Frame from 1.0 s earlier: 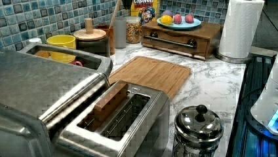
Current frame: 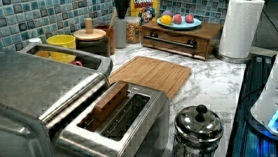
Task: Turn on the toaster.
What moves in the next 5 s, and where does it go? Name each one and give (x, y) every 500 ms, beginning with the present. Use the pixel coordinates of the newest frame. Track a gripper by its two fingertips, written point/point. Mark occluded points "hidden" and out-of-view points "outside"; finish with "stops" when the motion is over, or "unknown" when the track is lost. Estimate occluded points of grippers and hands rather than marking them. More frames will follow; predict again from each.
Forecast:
brown wooden toast slice: (110, 107) (110, 107) (110, 107) (110, 107) (110, 107) (110, 107) (110, 107) (110, 107) (110, 108) (109, 111) (107, 114)
black robot gripper: (121, 19)/(123, 18) (124, 27)/(126, 26) (131, 38)/(132, 37) (142, 52)/(144, 50) (149, 62)/(151, 60) (150, 67)/(151, 65) (148, 75)/(149, 74) (144, 84)/(145, 83) (144, 88)/(146, 86) (145, 95)/(146, 93) (145, 103)/(146, 101)

